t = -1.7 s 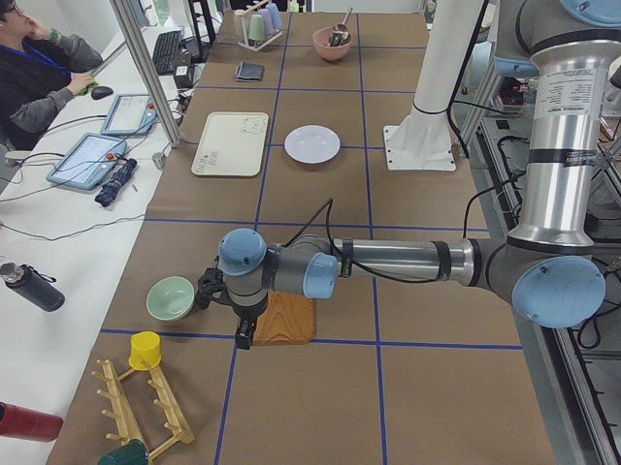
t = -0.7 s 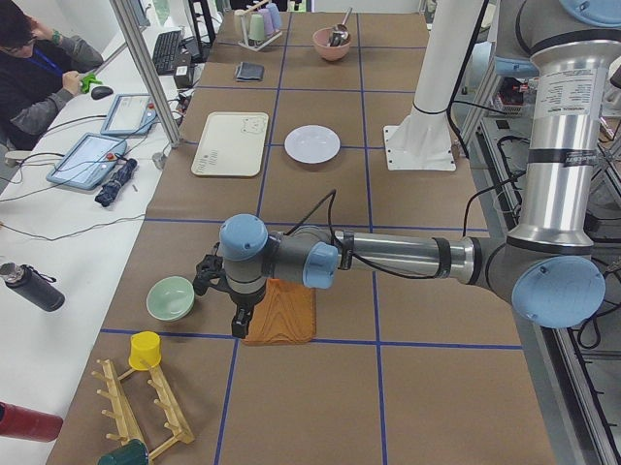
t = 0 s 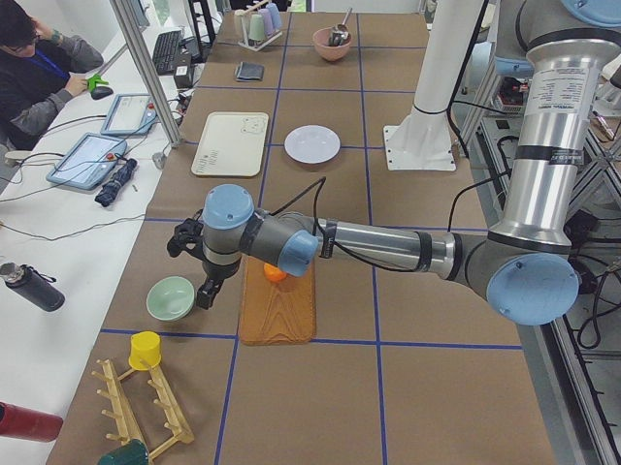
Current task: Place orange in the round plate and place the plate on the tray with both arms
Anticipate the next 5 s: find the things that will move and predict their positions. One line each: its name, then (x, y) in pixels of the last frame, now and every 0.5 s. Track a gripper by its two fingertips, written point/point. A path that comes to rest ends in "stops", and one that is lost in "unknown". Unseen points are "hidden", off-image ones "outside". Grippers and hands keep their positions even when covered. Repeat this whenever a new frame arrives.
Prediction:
orange: (276, 269) (276, 269) (276, 269) (276, 269) (276, 268) (276, 267) (279, 246) (286, 199) (294, 153) (304, 139) (315, 140)
green plastic handle: (96, 82) (104, 80) (112, 78) stops
robot's left gripper: (208, 304)/(227, 274) (204, 281)/(225, 255) (228, 265)/(240, 238) (258, 273)/(266, 248) (270, 280)/(280, 257) (274, 282)/(281, 264) (271, 261)/(278, 243) (262, 196)/(266, 180) (291, 153)/(292, 140) (312, 144)/(312, 133) (318, 150)/(317, 139)
robot's right gripper: (288, 8)/outside (284, 15)/(280, 6) (282, 32)/(281, 25) (283, 45)/(284, 37) (284, 48)/(284, 39) (284, 49)/(285, 40) stops

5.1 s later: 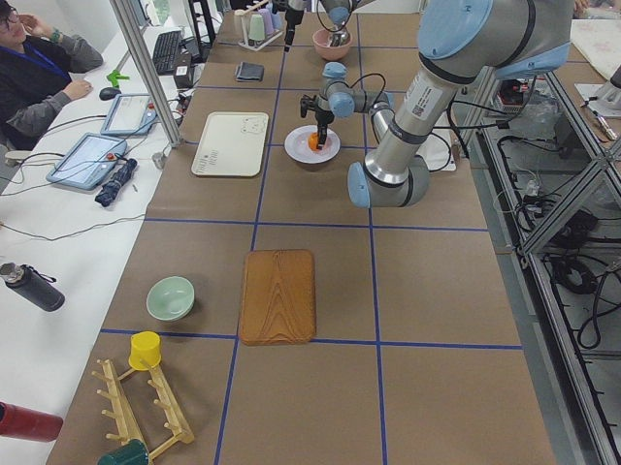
robot's left gripper: (318, 150)/(318, 139) (316, 146)/(317, 132) (284, 151)/(289, 135) (233, 201)/(247, 183) (192, 293)/(215, 267) (210, 338)/(223, 302) (223, 343)/(232, 306) stops
robot's right gripper: (285, 53)/(285, 44) (285, 53)/(285, 44) (284, 56)/(285, 47) (284, 64)/(289, 60) (296, 83)/(304, 83) (317, 106)/(327, 109) (327, 126)/(336, 130) (326, 133)/(332, 136) (326, 136)/(329, 137) stops

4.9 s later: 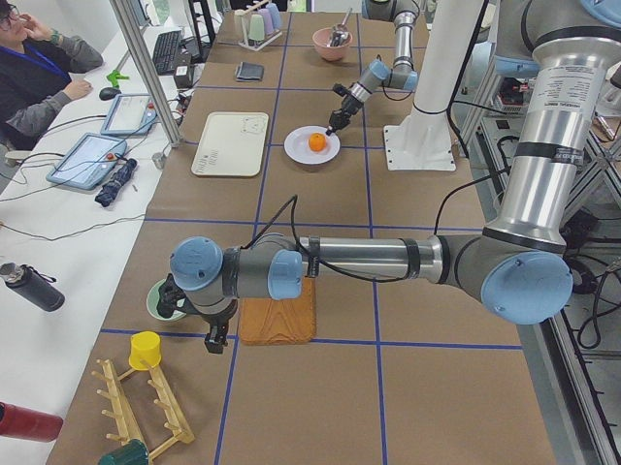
orange: (317, 141) (306, 141) (294, 141) (274, 127) (239, 131) (213, 137) (208, 142) stops
white round plate: (312, 144) (307, 140) (302, 135) (282, 122) (247, 127) (220, 134) (215, 140) stops
robot's left gripper: (223, 344)/(232, 306) (224, 344)/(233, 307) (223, 344)/(233, 306) (223, 343)/(232, 306) (228, 343)/(237, 306) (232, 342)/(241, 305) (231, 340)/(240, 303) (231, 340)/(240, 303) (232, 342)/(241, 304) (234, 342)/(244, 305) (242, 339)/(251, 302)
robot's right gripper: (325, 137)/(326, 138) (318, 129)/(319, 129) (314, 120)/(314, 121) (294, 108)/(295, 109) (257, 111)/(257, 112) (233, 123)/(234, 124) (233, 128)/(235, 129) (244, 119)/(255, 128) (244, 111)/(254, 109) (249, 70)/(253, 62) (265, 28)/(265, 18)

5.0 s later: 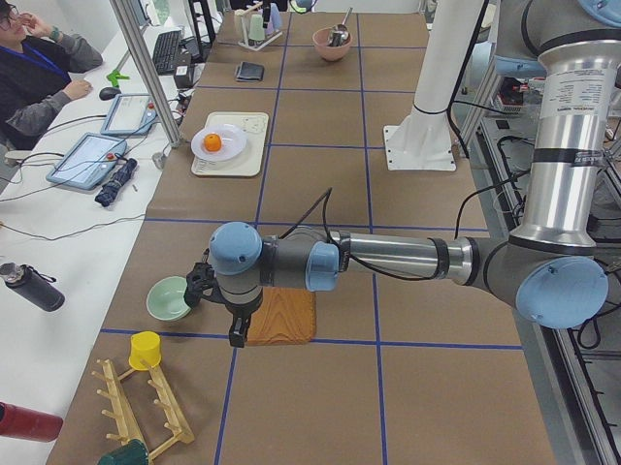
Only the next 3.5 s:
robot's right gripper: (265, 29)/(264, 19) (284, 8)/outside (296, 5)/outside stops

